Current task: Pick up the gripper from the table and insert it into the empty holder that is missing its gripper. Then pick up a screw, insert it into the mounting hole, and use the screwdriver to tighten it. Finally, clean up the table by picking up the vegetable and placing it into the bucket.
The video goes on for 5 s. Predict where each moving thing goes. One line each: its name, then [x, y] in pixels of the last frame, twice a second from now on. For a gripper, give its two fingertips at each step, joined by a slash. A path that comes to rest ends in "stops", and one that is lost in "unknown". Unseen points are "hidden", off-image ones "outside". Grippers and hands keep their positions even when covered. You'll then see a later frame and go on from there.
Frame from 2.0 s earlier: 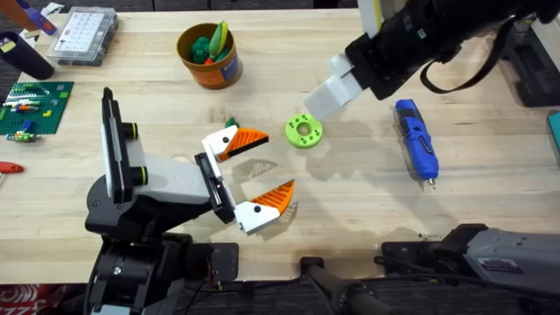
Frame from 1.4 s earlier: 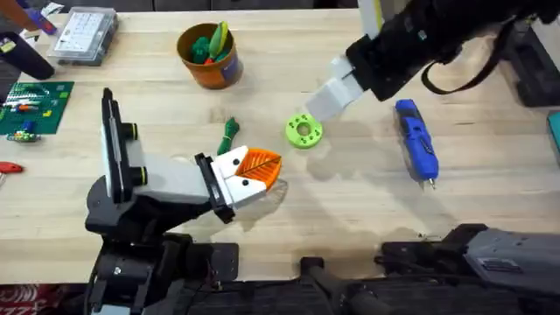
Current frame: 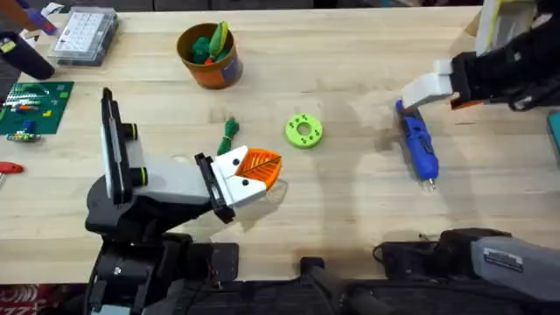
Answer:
blue electric screwdriver: [417, 142] [417, 142] [417, 142] [417, 142] [417, 142] [418, 138] [421, 119] [424, 99] [414, 41] [393, 1] [357, 4]
robot's right gripper: [406, 107]/[451, 105] [402, 116]/[445, 111] [395, 125]/[433, 118] [394, 134]/[430, 129] [394, 132]/[430, 128] [397, 133]/[428, 129] [411, 130]/[411, 130] [411, 103]/[411, 103] outside outside outside

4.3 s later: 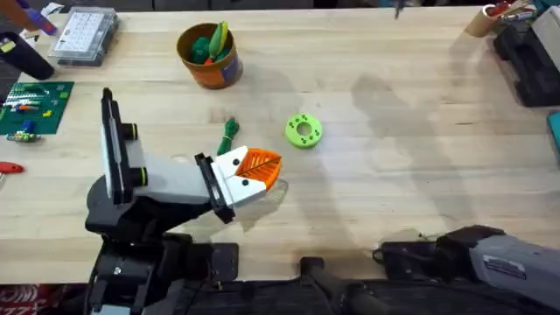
blue electric screwdriver: [407, 0] [371, 3] [335, 6] [301, 14] [274, 38] [251, 58] [243, 66] [227, 74] [221, 78] stops
robot's right gripper: outside outside outside outside outside [227, 18]/[227, 18] [215, 40]/[215, 40] [199, 64]/[199, 64] [196, 71]/[196, 71] stops

